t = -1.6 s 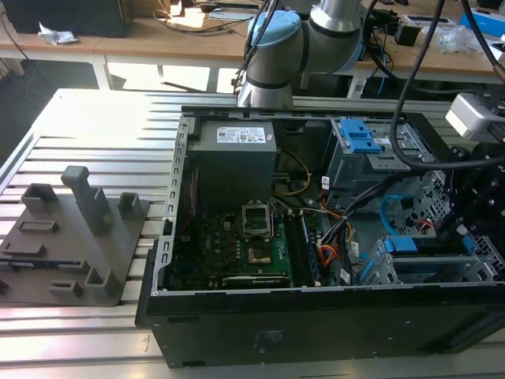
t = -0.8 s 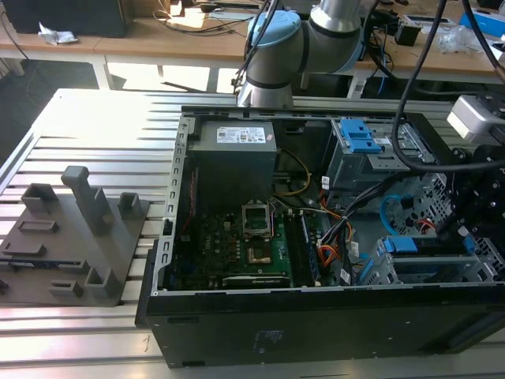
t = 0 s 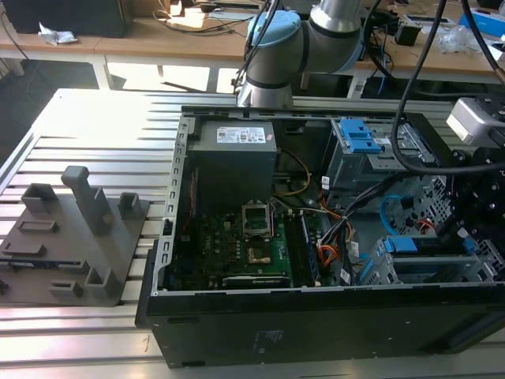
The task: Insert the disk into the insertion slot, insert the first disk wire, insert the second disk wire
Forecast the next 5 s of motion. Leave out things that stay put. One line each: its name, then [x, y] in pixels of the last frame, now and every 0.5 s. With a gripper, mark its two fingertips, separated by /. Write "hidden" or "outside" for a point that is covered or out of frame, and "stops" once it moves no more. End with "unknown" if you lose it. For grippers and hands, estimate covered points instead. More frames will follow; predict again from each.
gripper: [447, 236]/[450, 242] [446, 233]/[452, 243] [461, 219]/[465, 224] [467, 216]/[468, 217] [468, 216]/[468, 217] [468, 216]/[468, 216] [467, 216]/[468, 216] [454, 217]/[454, 218] [438, 218]/[438, 218] [431, 210]/[431, 211] [424, 200]/[424, 200]

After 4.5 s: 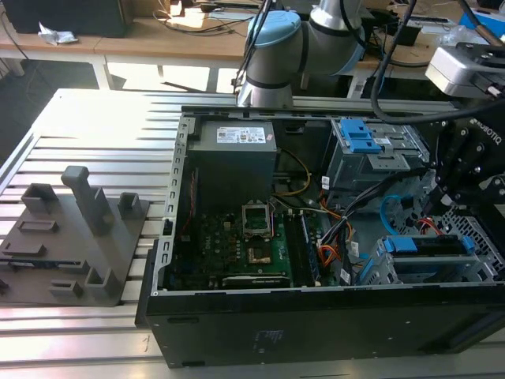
gripper: [431, 210]/[431, 211] [424, 200]/[424, 200] [419, 192]/[419, 192] [415, 191]/[415, 192] [409, 192]/[409, 192] [409, 192]/[409, 192] [404, 187]/[413, 198] [402, 191]/[411, 203] [400, 195]/[409, 207] [403, 199]/[406, 203] [404, 200]/[406, 203]

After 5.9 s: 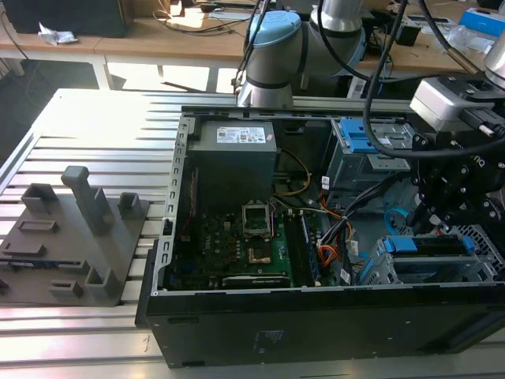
blue SATA cable: [397, 220] [400, 221] [403, 222] [404, 222] [405, 221] [406, 221] stops
gripper: [417, 225]/[420, 229] [422, 231]/[425, 235] [429, 234]/[432, 238] [429, 234]/[432, 238] [429, 232]/[432, 237] [430, 232]/[433, 236] [432, 232]/[434, 236] [434, 232]/[436, 236] [436, 232]/[438, 236] stops

